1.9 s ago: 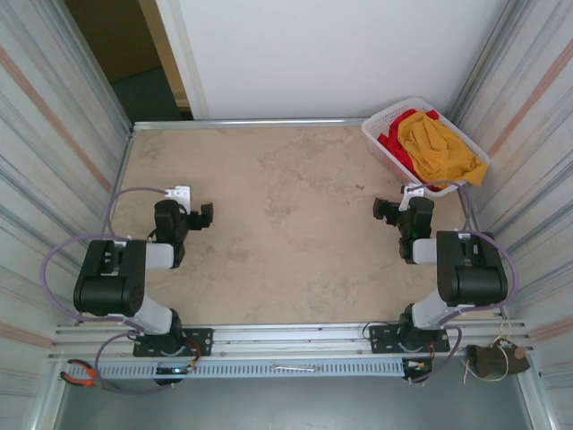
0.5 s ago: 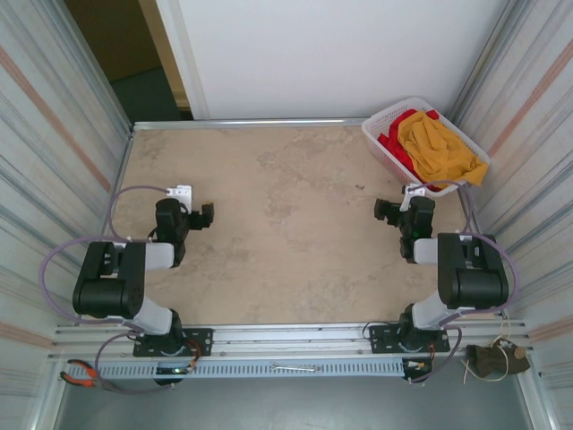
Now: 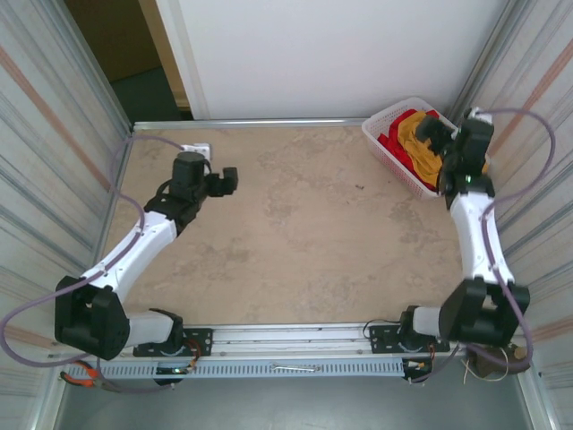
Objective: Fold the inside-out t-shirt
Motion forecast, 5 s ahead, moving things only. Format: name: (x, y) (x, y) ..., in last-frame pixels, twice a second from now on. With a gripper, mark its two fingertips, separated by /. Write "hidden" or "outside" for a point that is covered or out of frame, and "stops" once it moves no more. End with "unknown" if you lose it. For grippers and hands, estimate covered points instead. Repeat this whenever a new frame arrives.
orange t-shirt: (437, 150) (437, 150) (437, 150) (433, 125) (337, 144) (304, 183) (300, 194) (300, 195) (295, 180) (288, 161) (278, 209)
robot's left gripper: (198, 172)/(230, 172) (223, 179)/(254, 178) (234, 184)/(263, 183) (236, 187)/(264, 185) (222, 186)/(251, 182) (214, 190)/(241, 184) (235, 201)/(260, 194) (242, 195)/(260, 188) (248, 175)/(249, 174) (213, 118)/(214, 118) (207, 217)/(222, 205)
robot's right gripper: (429, 124)/(458, 141) (410, 146)/(434, 161) (419, 134)/(441, 145) (440, 91)/(440, 92) (353, 67)/(354, 67) (335, 146)/(353, 154) (309, 150)/(331, 153) (277, 173)/(295, 171) (322, 147)/(322, 147) (360, 112)/(361, 112) (347, 220)/(365, 227)

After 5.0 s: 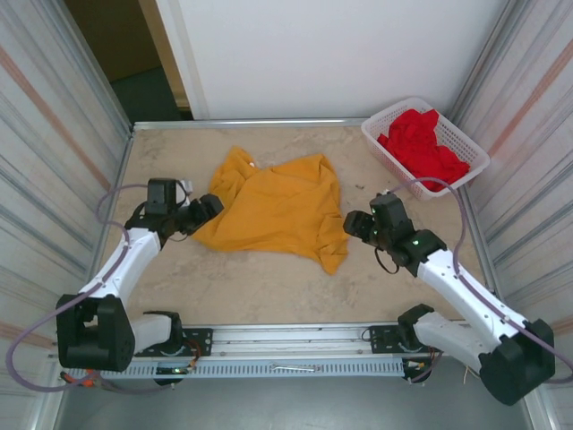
orange t-shirt: (278, 209) (278, 209) (278, 209) (294, 208) (302, 203) (301, 191) (296, 190) (294, 194) (297, 199) (300, 203) (302, 205)
robot's left gripper: (207, 218)/(222, 206) (195, 225)/(214, 211) (195, 240)/(214, 226) (215, 244)/(233, 232) (246, 257)/(267, 249) (243, 190)/(243, 190) (213, 139)/(214, 139) (227, 161)/(234, 155) (217, 205)/(227, 196) (221, 196)/(231, 189) (225, 197)/(235, 191)
robot's right gripper: (350, 220)/(368, 227) (334, 211)/(356, 215) (345, 216)/(345, 216) (379, 179)/(379, 179) (376, 191)/(376, 191) (392, 162)/(392, 162) (404, 145)/(404, 145) (383, 193)/(383, 193) stops

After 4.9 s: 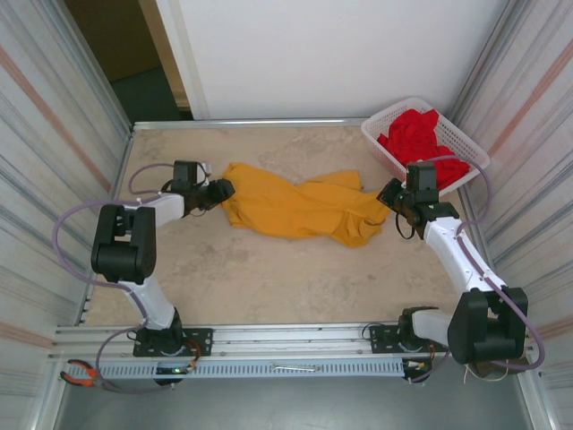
orange t-shirt: (302, 205) (302, 205) (302, 205) (302, 205) (302, 205) (301, 204) (295, 201) (273, 188) (265, 197) (263, 197) (273, 180)
robot's left gripper: (224, 196)/(234, 190) (224, 196)/(235, 190) (224, 194)/(236, 189) (227, 194)/(234, 191) (221, 178)/(221, 178) (220, 174)/(221, 173) (221, 179)/(221, 179) (202, 116)/(202, 116) (197, 183)/(197, 183) (193, 187)/(193, 187) (181, 142)/(181, 142)
robot's right gripper: (386, 191)/(386, 191) (386, 191)/(386, 191) (387, 191)/(387, 191) (387, 191)/(387, 191) (378, 185)/(391, 194) (365, 198)/(381, 207) (363, 211)/(364, 211) (400, 128)/(412, 133) (316, 218)/(334, 220) (305, 218)/(317, 218) (355, 145)/(355, 145)

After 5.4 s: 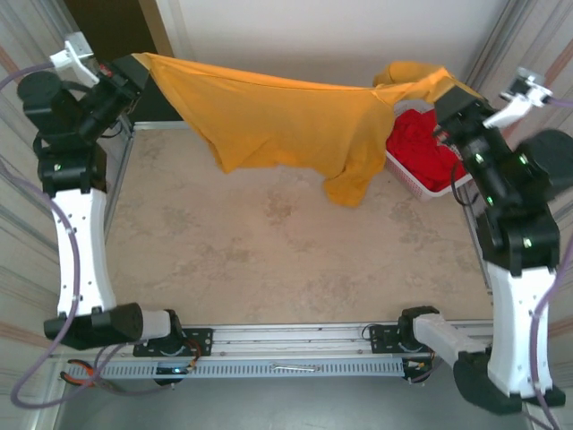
orange t-shirt: (298, 123) (283, 161) (274, 125) (266, 90) (278, 152) (285, 190) (285, 191) (283, 195) (271, 207) stops
robot's left gripper: (147, 60)/(147, 59) (152, 64)/(152, 64) (161, 36)/(161, 35) (168, 111)/(168, 110) (215, 259)/(216, 258) (213, 229)/(231, 220) (230, 175)/(245, 166) (210, 198)/(221, 186) (215, 248)/(225, 232) (226, 197)/(241, 185) (212, 225)/(225, 211)
robot's right gripper: (448, 81)/(448, 81) (418, 74)/(418, 74) (378, 33)/(379, 33) (360, 125)/(360, 125) (359, 230)/(359, 230) (379, 220)/(393, 230) (338, 212)/(348, 219) (334, 213)/(345, 222) (322, 179)/(333, 188) (316, 184)/(329, 190) (314, 201)/(326, 208)

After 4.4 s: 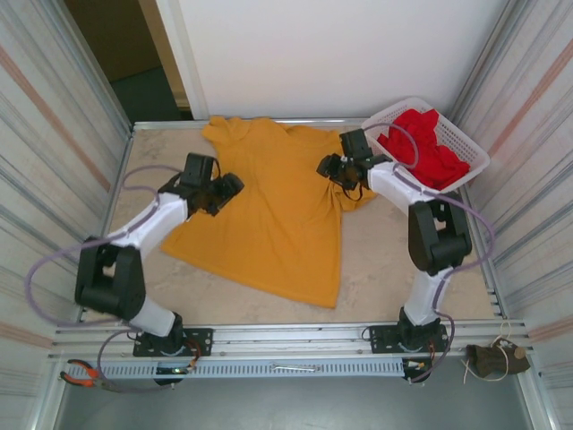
robot's left gripper: (225, 202)/(240, 188) (215, 219)/(229, 206) (221, 242)/(234, 227) (231, 224)/(247, 212) (232, 231)/(251, 224) (234, 226)/(256, 223) (241, 229)/(263, 227) (236, 226)/(260, 224) (237, 227)/(261, 227) (249, 262)/(272, 269) (270, 285)/(285, 294)
robot's right gripper: (322, 171)/(335, 178) (312, 209)/(325, 215) (326, 185)/(338, 191) (334, 181)/(346, 187) (336, 224)/(348, 231) (322, 238)/(339, 245) (305, 258)/(331, 264) (305, 242)/(337, 249) (299, 258)/(326, 261) (296, 268)/(316, 277) (318, 268)/(336, 280)

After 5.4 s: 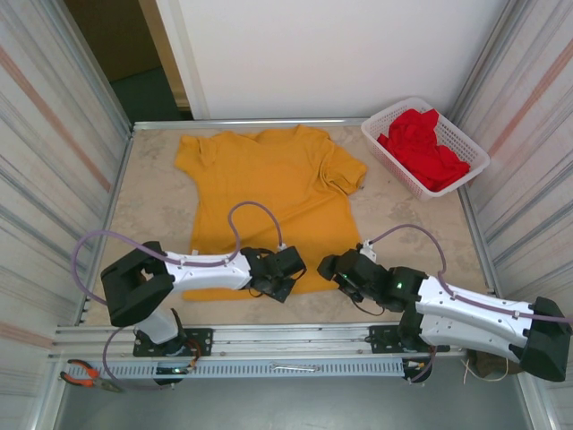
robot's left gripper: (280, 288)/(280, 288) (288, 270)/(288, 270) (278, 280)/(279, 280) (274, 279)/(284, 285) (277, 281)/(285, 285) (282, 281)/(283, 282) (276, 273)/(276, 273) (267, 266)/(268, 267) (263, 275)/(276, 279) (270, 283)/(283, 287) (271, 286)/(277, 288)
robot's right gripper: (323, 267)/(341, 280) (307, 272)/(328, 285) (297, 271)/(318, 287) (302, 271)/(322, 288) (304, 271)/(324, 289) (303, 272)/(323, 289) (285, 272)/(305, 289) (276, 265)/(291, 285) (294, 265)/(308, 288) (321, 258)/(333, 282) (322, 260)/(334, 283)

